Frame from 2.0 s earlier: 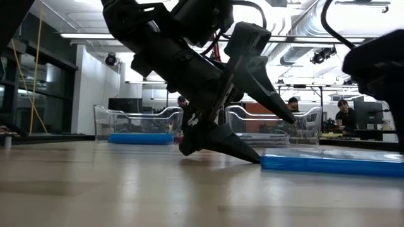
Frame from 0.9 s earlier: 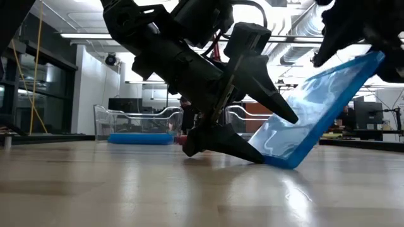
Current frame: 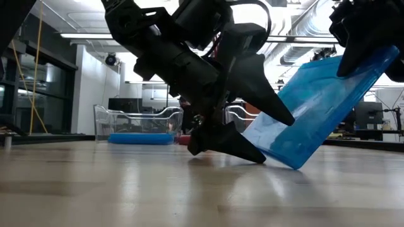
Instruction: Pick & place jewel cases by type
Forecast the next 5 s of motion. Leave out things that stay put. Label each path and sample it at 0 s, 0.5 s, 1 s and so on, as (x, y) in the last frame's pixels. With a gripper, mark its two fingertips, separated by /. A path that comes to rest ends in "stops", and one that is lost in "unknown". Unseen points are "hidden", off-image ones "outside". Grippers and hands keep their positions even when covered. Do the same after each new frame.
translucent blue disc case: (319, 107) (329, 108) (340, 85) (321, 20) (298, 5) (273, 1) hidden hidden hidden hidden hidden
robot's left gripper: (262, 162)/(290, 126) (264, 160)/(290, 122) (276, 147)/(297, 101) (296, 92)/(307, 29) (264, 25)/outside outside outside outside outside outside outside
robot's right gripper: (341, 80)/(343, 82) (363, 71)/(364, 73) (391, 40)/(392, 41) outside outside outside outside outside outside outside outside

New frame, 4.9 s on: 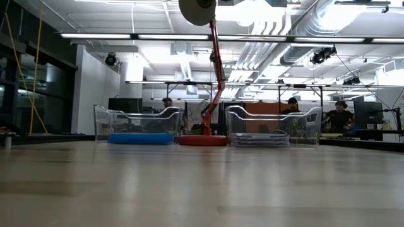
robot's right gripper: outside outside outside outside outside outside outside outside outside outside (303, 0)/(308, 3)

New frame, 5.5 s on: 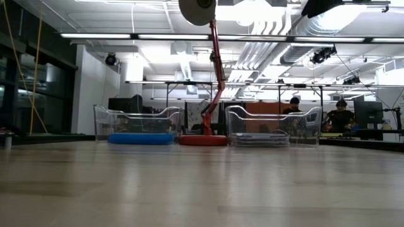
translucent blue disc case: hidden hidden hidden hidden (156, 9) (151, 31) (146, 54) (146, 64) (148, 73) (149, 87) (150, 99)
robot's left gripper: outside outside outside outside (145, 0)/(145, 0) (144, 45)/(144, 45) (146, 51)/(146, 50) (142, 56)/(142, 55) (142, 66)/(143, 65) (138, 85)/(139, 84) (146, 86)/(146, 86)
robot's right gripper: (303, 14)/(308, 14) (297, 15)/(302, 16) (296, 16)/(300, 17) (295, 17)/(299, 18) (294, 17)/(297, 19) (295, 18)/(299, 21) stops

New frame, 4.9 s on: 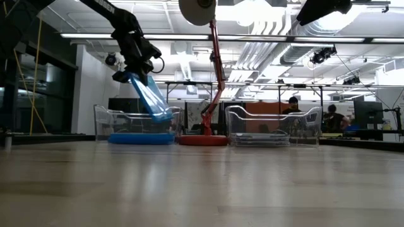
translucent blue disc case: (150, 97) (151, 104) (149, 110) (140, 110) (136, 117) (128, 132) stops
clear plastic bin: (139, 125) (137, 125) (135, 125) (129, 124) stops
translucent blue disc case: (140, 139) (139, 139) (136, 139) (129, 139) stops
robot's left gripper: (146, 86)/(146, 86) (147, 97)/(148, 96) (143, 100)/(145, 98) (132, 101)/(138, 97) (116, 100)/(129, 93) (111, 91)/(123, 89) (122, 86)/(132, 84) (138, 46)/(145, 39) (140, 10)/(143, 1) outside outside
robot's right gripper: (298, 20)/(300, 23) (298, 20)/(300, 23) (298, 21)/(301, 24) (299, 22)/(302, 24) (303, 25)/(305, 27) (304, 26)/(306, 28) (305, 27)/(307, 29) (306, 27)/(308, 30) (306, 27)/(309, 30) (320, 11)/(322, 16) (332, 1)/(334, 8)

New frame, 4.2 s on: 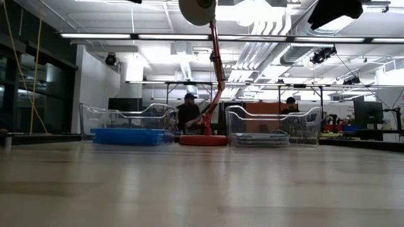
robot's left gripper: (141, 5)/outside outside (116, 9)/outside (120, 35)/(115, 18) (123, 52)/(118, 38) (118, 64)/(112, 51) (113, 69)/(107, 56) (113, 69)/(106, 56) (113, 70)/(107, 59) (113, 65)/(108, 54) (113, 65)/(108, 54)
robot's right gripper: (309, 23)/(312, 27) (329, 3)/(331, 9) (332, 2)/(334, 8) (296, 10)/(298, 18) (289, 14)/(290, 22) (288, 15)/(290, 23) (288, 17)/(289, 25) (294, 35)/(294, 44) (305, 25)/(304, 34) (319, 27)/(318, 36) (323, 46)/(322, 53)

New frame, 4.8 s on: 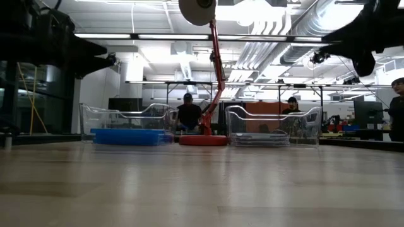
robot's left gripper: (113, 63)/(106, 51) (113, 65)/(108, 53) (113, 66)/(108, 52) (113, 64)/(108, 55) (113, 62)/(108, 56) (113, 58)/(104, 54) (112, 50)/(101, 46) (111, 62)/(99, 60) stops
robot's right gripper: (321, 38)/(321, 46) (331, 54)/(328, 61) (339, 61)/(334, 68) (344, 72)/(339, 79) (327, 36)/(323, 44) (335, 21)/(328, 29) (329, 32)/(323, 40) (334, 40)/(326, 48) (343, 38)/(334, 48) stops

